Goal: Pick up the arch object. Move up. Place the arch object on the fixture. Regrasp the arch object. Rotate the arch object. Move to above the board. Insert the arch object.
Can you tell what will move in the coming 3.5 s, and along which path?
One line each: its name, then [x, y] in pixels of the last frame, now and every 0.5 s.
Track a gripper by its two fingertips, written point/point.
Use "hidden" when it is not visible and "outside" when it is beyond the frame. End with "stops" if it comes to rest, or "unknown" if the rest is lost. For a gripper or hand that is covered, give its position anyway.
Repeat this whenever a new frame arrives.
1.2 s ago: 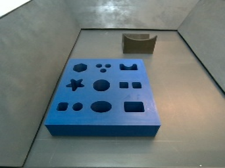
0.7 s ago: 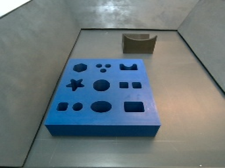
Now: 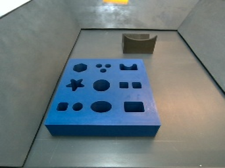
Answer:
yellow arch block: [116, 0] [119, 2] [126, 22] [127, 42] [127, 51] [129, 49] [132, 51] [123, 56]
blue board with shaped holes: [104, 94] [104, 94] [104, 94] [104, 94] [104, 94] [104, 94] [104, 94] [98, 94]
gripper: outside [130, 1]/[112, 0] [135, 25]/[119, 25] [135, 47]/[121, 47] [136, 53]/[122, 53] [136, 51]/[123, 52] [140, 53]/[126, 53] [130, 58]/[117, 58]

